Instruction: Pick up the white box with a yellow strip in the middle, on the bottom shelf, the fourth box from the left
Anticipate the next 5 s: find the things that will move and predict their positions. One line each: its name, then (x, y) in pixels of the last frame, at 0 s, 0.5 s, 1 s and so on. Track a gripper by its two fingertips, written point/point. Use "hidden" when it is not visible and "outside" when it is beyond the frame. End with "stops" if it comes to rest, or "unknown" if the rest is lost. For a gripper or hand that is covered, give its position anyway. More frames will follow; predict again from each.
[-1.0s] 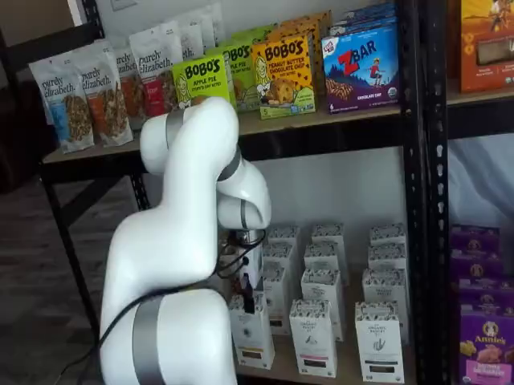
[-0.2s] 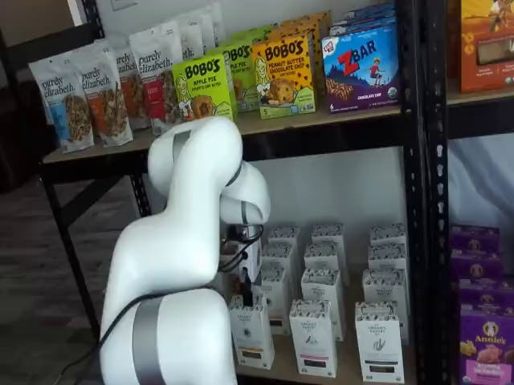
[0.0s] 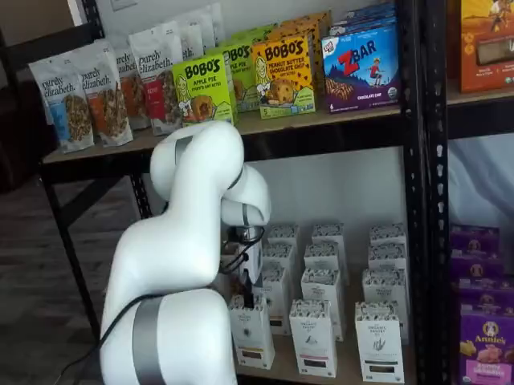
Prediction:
white box with yellow strip: (251, 332) (251, 332) (251, 332) (251, 332) (251, 332) (251, 332) (252, 331) (253, 331) (251, 331) (247, 334) (241, 340)
white gripper with black fingers: (249, 308)/(255, 290) (250, 312)/(255, 294) (250, 319)/(255, 301) (251, 324)/(256, 306) (251, 326)/(256, 310) (251, 327)/(256, 315) (251, 326)/(255, 315) (250, 325)/(255, 314) (248, 324)/(253, 314) (244, 327)/(248, 317) (237, 332)/(242, 321)

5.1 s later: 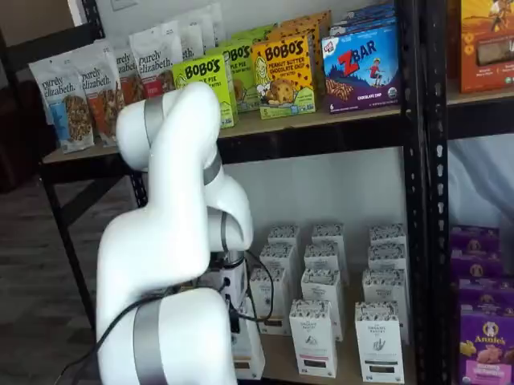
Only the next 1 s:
white box with yellow strip: (240, 341) (233, 347) (224, 353)
white gripper with black fingers: (235, 333)/(241, 322) (227, 338)/(232, 328) (217, 343)/(224, 333)

